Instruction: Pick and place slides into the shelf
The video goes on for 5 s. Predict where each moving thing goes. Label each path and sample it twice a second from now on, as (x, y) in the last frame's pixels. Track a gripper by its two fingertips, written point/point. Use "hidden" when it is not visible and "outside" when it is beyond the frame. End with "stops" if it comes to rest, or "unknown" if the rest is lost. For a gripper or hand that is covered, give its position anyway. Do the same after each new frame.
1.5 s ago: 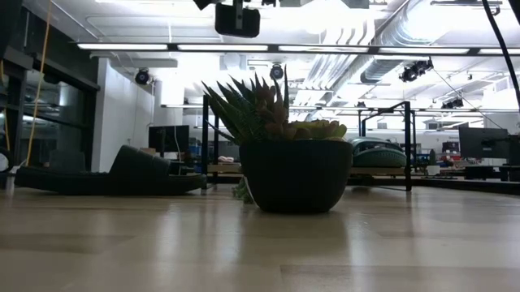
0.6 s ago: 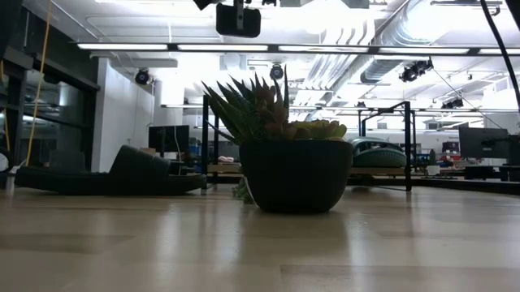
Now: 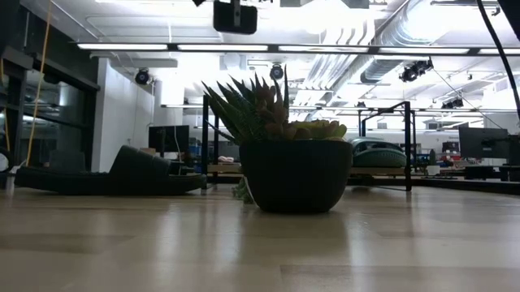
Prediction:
black slide sandal: hidden hidden hidden hidden (294, 8) (281, 15) (264, 24) (251, 34) (252, 52) (256, 75) (263, 108)
robot's left gripper: outside outside outside outside outside (226, 24)/(229, 18) (219, 10)/(223, 4) (221, 24)/(225, 18) (230, 42)/(234, 36) (237, 68)/(240, 62) (253, 98)/(255, 92)

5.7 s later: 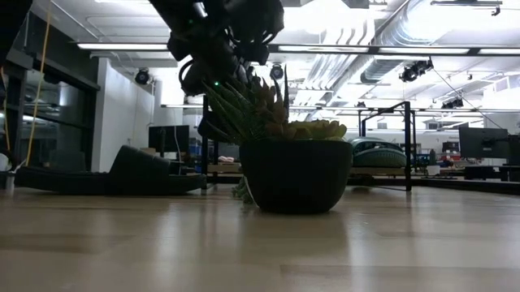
robot's left gripper: (251, 116)/(253, 110) (257, 127)/(258, 122) (271, 138)/(272, 133) (276, 138)/(277, 132) (285, 150)/(292, 130) (311, 151)/(321, 118) (341, 121)/(349, 86) (332, 51)/(343, 16) (283, 28)/outside (221, 34)/(241, 4) (167, 51)/(191, 29)

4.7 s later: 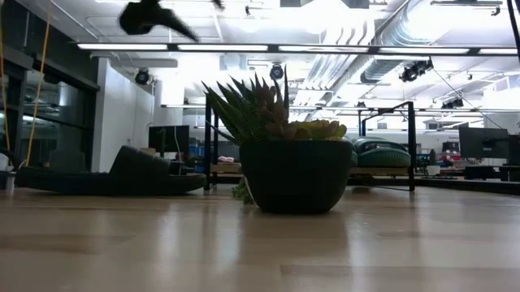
black slide sandal: (112, 174) (112, 174) (112, 174) (112, 174) (112, 174) (112, 174) (112, 174) (129, 160) (150, 142) (182, 102) (199, 63)
robot's left gripper: (201, 40)/(223, 12) (140, 60)/(166, 44) (112, 109)/(138, 83) (90, 156)/(119, 131) (96, 163)/(125, 139) (118, 163)/(144, 140) (142, 169)/(167, 144) (155, 163)/(169, 148) (170, 147)/(171, 146) (209, 83)/(209, 83) (222, 41)/(222, 41)

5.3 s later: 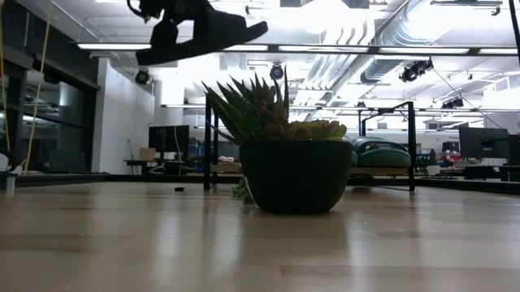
black slide sandal: (204, 39) (231, 45) (246, 62) (248, 87) (247, 105) (246, 119) (246, 125) (246, 127) (244, 129) (240, 130) (239, 131)
robot's left gripper: (220, 22)/(220, 22) (238, 24)/(238, 24) (251, 43)/(251, 43) (250, 72)/(250, 71) (242, 82)/(242, 82) (243, 98)/(243, 98) (245, 102)/(245, 102) (249, 104)/(249, 103) (243, 104)/(243, 104) (240, 105)/(240, 105) (243, 111)/(243, 111)

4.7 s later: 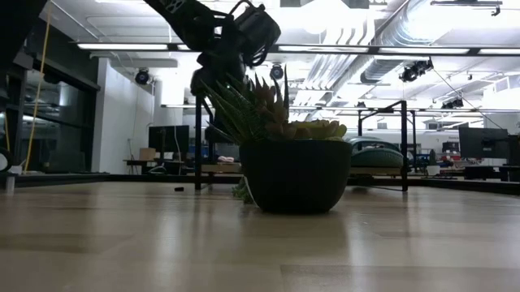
black slide sandal: (239, 131) (239, 131) (242, 131) (249, 119) (253, 127) (256, 138) (253, 124) (248, 133) (243, 145) stops
robot's left gripper: (240, 109)/(240, 109) (243, 111)/(243, 111) (248, 114)/(249, 108) (266, 102)/(269, 84) (261, 111)/(267, 94) (259, 120)/(264, 104) (265, 103)/(274, 89) (263, 106)/(270, 92) (250, 110)/(255, 102) (283, 84)/(287, 74) (290, 60)/(298, 48)

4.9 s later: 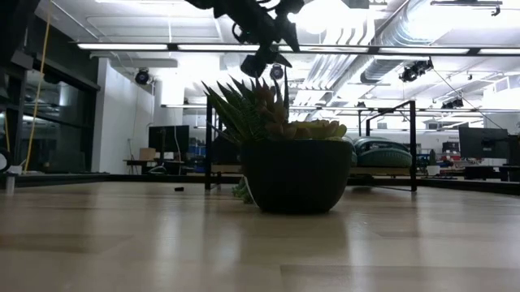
robot's left gripper: (291, 65)/(298, 53) (282, 12)/outside outside outside outside outside stops
robot's right gripper: outside outside (291, 53)/(294, 72) (281, 99)/(288, 114) (276, 109)/(283, 123) (259, 113)/(266, 127) (257, 123)/(264, 135) (247, 123)/(254, 137) (259, 132)/(269, 143) (249, 101)/(257, 110) (247, 116)/(255, 126)

